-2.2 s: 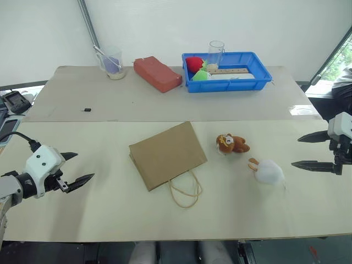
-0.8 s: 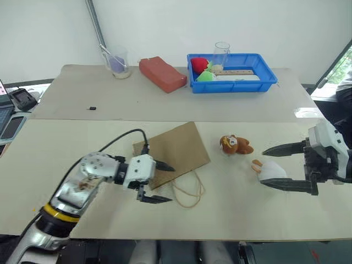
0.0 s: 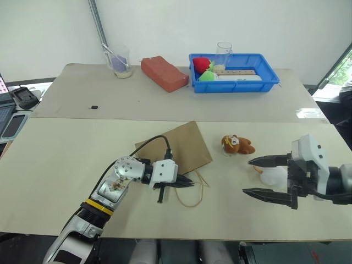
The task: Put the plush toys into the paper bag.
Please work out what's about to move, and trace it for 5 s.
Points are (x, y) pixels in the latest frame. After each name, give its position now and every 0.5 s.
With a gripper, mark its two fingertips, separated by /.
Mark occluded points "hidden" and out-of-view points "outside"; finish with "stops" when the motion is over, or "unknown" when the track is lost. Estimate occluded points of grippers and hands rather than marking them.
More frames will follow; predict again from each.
brown paper bag: (174, 154) (172, 144) (170, 142) (167, 140) (164, 138) (164, 138) (162, 137) (156, 132) (153, 121) (156, 123) (164, 139)
brown plush toy: (237, 145) (237, 145) (235, 144) (234, 144) (232, 143) (232, 143) (231, 143) (229, 142) (229, 142) (231, 143) (234, 144)
white plush toy: (271, 173) (271, 173) (270, 172) (269, 171) (267, 170) (267, 170) (266, 170) (264, 169) (264, 169) (266, 170) (269, 171)
left gripper: (193, 182)/(194, 185) (189, 153)/(190, 155) (188, 146)/(189, 149) (188, 140)/(188, 143) (187, 135)/(188, 137) (187, 134)/(188, 137) (180, 124)/(180, 126) (167, 96)/(168, 98) (168, 63)/(169, 66) (174, 75)/(175, 78) (187, 129)/(188, 131)
right gripper: (248, 162)/(242, 190) (199, 169)/(195, 176) (185, 160)/(184, 162) (178, 153)/(177, 155) (172, 147)/(171, 149) (169, 147)/(168, 150) (166, 148)/(164, 151) (166, 144)/(165, 146) (166, 145)/(164, 146) (175, 144)/(170, 149) (194, 142)/(185, 155)

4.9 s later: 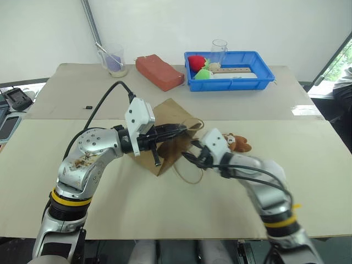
brown plush toy: (234, 144) (234, 144) (232, 144) (212, 146) (182, 149) (174, 149) stops
white plush toy: (269, 171) (269, 171) (269, 171) (269, 171) (269, 171) (269, 171) (271, 172) (271, 172) (244, 162) (209, 150) (183, 141)
left gripper: (186, 127)/(187, 129) (186, 128)/(187, 130) (184, 127)/(185, 129) (186, 128)/(187, 130) (191, 127)/(192, 129) (190, 124)/(191, 127) (193, 128)/(194, 130) (195, 133)/(196, 135) (194, 130)/(195, 132) (194, 125)/(195, 127) (194, 124)/(195, 126)
right gripper: (190, 142)/(181, 153) (218, 137)/(208, 154) (233, 136)/(224, 151) (211, 142)/(206, 151) (182, 144)/(175, 155) (177, 139)/(164, 156) (227, 143)/(218, 168) (273, 163)/(262, 184) (244, 155)/(237, 169) (209, 144)/(203, 155) (183, 135)/(178, 144)

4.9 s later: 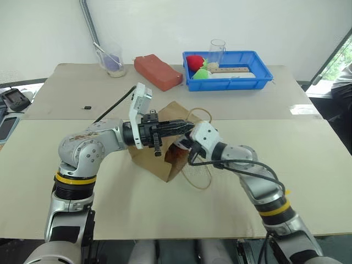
brown paper bag: (167, 141) (168, 141) (167, 141) (167, 141) (168, 140) (168, 140) (170, 137) (178, 132) (185, 129) (181, 129) (181, 129)
brown plush toy: (174, 152) (175, 152) (175, 150) (175, 149) (175, 148) (175, 148) (179, 144) (186, 135) (187, 131) (177, 127) (176, 127)
white plush toy: (183, 141) hidden hidden hidden hidden hidden hidden (176, 129) hidden hidden hidden
left gripper: (194, 124)/(195, 126) (195, 123)/(196, 125) (192, 118)/(193, 120) (191, 118)/(193, 120) (191, 118)/(193, 120) (191, 118)/(193, 120) (191, 109)/(192, 110) (191, 89)/(192, 91) (190, 80)/(193, 85) (170, 84)/(179, 100) (143, 94)/(155, 111)
right gripper: (184, 135)/(179, 143) (179, 134)/(173, 146) (212, 149)/(201, 172) (210, 169)/(205, 192) (207, 164)/(198, 182) (204, 168)/(199, 176) (214, 154)/(213, 156) (232, 122)/(232, 124) (237, 100)/(233, 103) (243, 94)/(226, 103) (247, 99)/(230, 116)

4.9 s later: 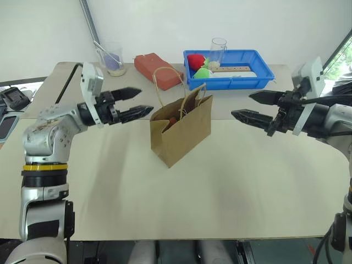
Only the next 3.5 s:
brown paper bag: (180, 129) (183, 129) (185, 129) (187, 129) (188, 129) (189, 133) (195, 148) (197, 154)
left gripper: (142, 90)/(154, 108) (147, 108)/(160, 125) (152, 125)/(165, 141) (161, 125)/(172, 138) (169, 124)/(178, 133) (176, 129)/(180, 131) (178, 137)/(182, 144) (175, 133)/(180, 151)
right gripper: (249, 96)/(231, 113) (242, 111)/(228, 131) (235, 127)/(225, 150) (235, 130)/(226, 153) (235, 134)/(226, 158) (239, 137)/(230, 162) (259, 146)/(247, 172) (266, 149)/(254, 176)

